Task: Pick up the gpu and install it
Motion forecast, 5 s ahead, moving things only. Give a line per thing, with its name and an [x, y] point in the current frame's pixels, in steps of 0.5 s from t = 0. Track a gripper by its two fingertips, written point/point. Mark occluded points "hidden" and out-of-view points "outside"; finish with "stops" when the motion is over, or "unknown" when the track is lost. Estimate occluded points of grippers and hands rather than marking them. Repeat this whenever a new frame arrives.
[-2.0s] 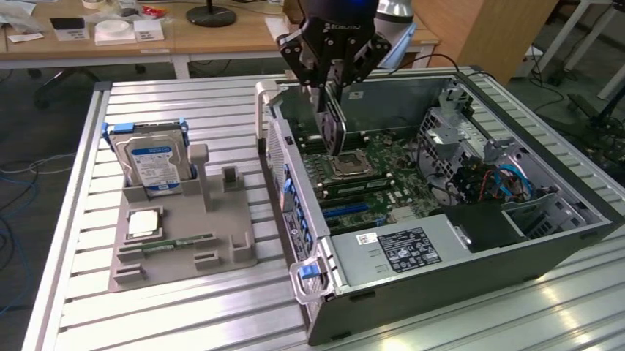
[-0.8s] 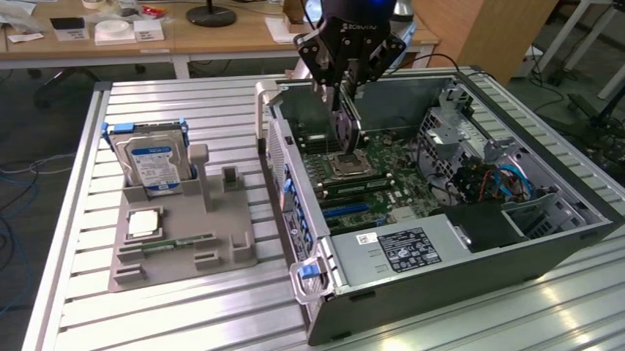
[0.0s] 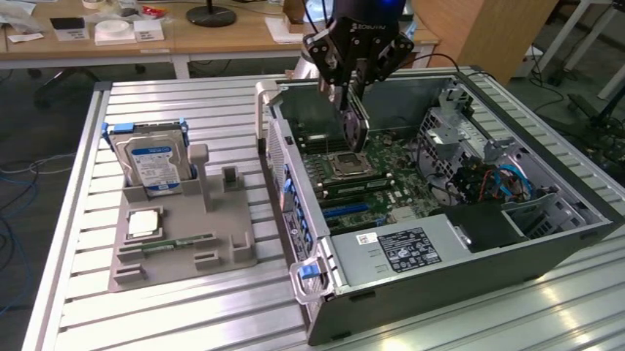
graphics card: [352, 111] [356, 111] [359, 110] [362, 109] [365, 109] [367, 109] [369, 108] [371, 108] [373, 108] stops
gripper: [352, 105]/[340, 106] [356, 104]/[344, 105] [359, 104]/[348, 105] [362, 104]/[351, 105] [365, 104]/[354, 104] [368, 103]/[357, 104] [370, 103]/[360, 104] [373, 103]/[362, 104] [374, 103]/[364, 104] stops

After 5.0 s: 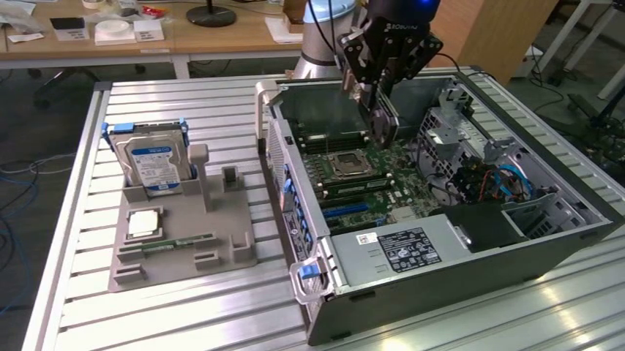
graphics card: [377, 107] [378, 107] [378, 107] [380, 107] [381, 106] [383, 106] [388, 105] [394, 104] [403, 103] [410, 101] [418, 100]
gripper: [378, 102]/[368, 103] [380, 102]/[369, 103] [380, 102]/[369, 103] [381, 102]/[370, 103] [382, 102]/[372, 103] [385, 102]/[374, 103] [390, 101]/[379, 102] [397, 101]/[387, 101] [407, 100]/[396, 100] [415, 99]/[405, 100] [424, 98]/[414, 99]

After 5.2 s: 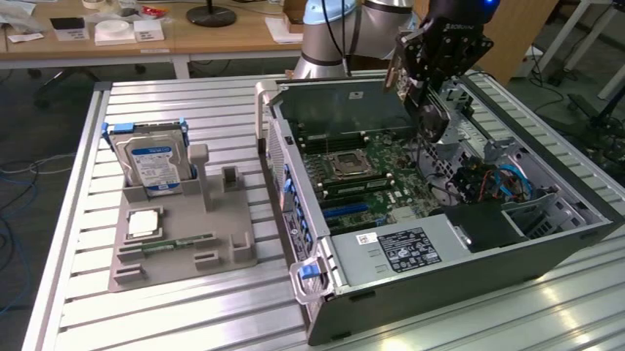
graphics card: [421, 99] [427, 99] [433, 98] [438, 97] [445, 96] [451, 95] stops
gripper: [427, 98]/[417, 98] [434, 97]/[424, 98] [439, 96]/[430, 97] [445, 96]/[436, 97] [453, 95]/[444, 96] [460, 95]/[450, 95] stops

